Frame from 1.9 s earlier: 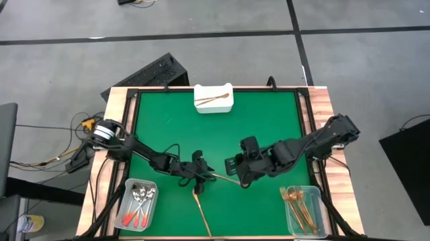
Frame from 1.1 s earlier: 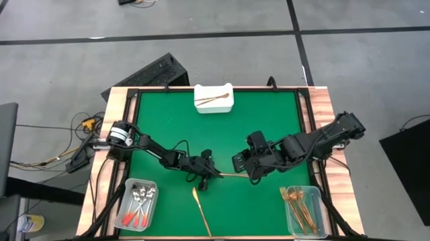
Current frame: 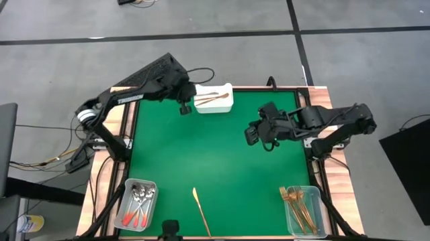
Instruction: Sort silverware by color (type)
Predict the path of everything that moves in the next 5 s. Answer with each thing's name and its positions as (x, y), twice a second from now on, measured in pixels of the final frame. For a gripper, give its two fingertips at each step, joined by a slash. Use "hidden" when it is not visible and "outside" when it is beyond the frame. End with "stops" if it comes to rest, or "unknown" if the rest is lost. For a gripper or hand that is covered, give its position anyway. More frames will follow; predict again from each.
copper knife: (200, 95) (207, 97) (210, 98) stops
copper knife: (202, 211) (202, 211) (202, 211) (202, 211) (202, 211) (202, 211) (206, 186) (212, 143) (214, 118) (211, 103) (210, 94)
robot's left gripper: (193, 96)/(193, 96) (198, 88)/(200, 92) (198, 138)/(198, 143) (202, 189)/(198, 195) (205, 208)/(200, 212) (204, 209)/(199, 213) (203, 204)/(203, 205) (210, 171)/(210, 171) (195, 99)/(195, 99) (200, 92)/(200, 93) (199, 91)/(201, 96)
robot's right gripper: (249, 125)/(251, 124) (249, 122)/(251, 122) (234, 138)/(235, 137) (228, 165)/(230, 164) (228, 180)/(229, 179) (228, 181)/(230, 180) (228, 177)/(229, 176) (232, 170)/(233, 169) (243, 141)/(244, 140) (254, 120)/(256, 119) (243, 110)/(243, 110)

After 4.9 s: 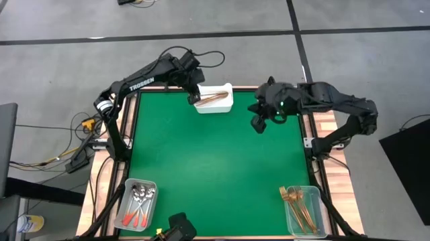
robot's left gripper: (199, 88)/(201, 93) (204, 102)/(204, 107) (193, 108)/(193, 114) (193, 118)/(193, 124) (187, 112)/(187, 118) (181, 124)/(181, 129) (173, 130)/(173, 134) (168, 126)/(168, 129) (166, 132)/(166, 133) (166, 136)/(166, 136) (165, 138)/(165, 138)
robot's right gripper: (249, 110)/(249, 110) (236, 136)/(236, 136) (253, 158)/(251, 155) (258, 165)/(253, 161) (245, 159)/(239, 150) (232, 154)/(229, 147) (235, 145)/(234, 139) (240, 149)/(239, 147) (259, 139)/(259, 138) (265, 137)/(265, 137) (271, 140)/(271, 140)

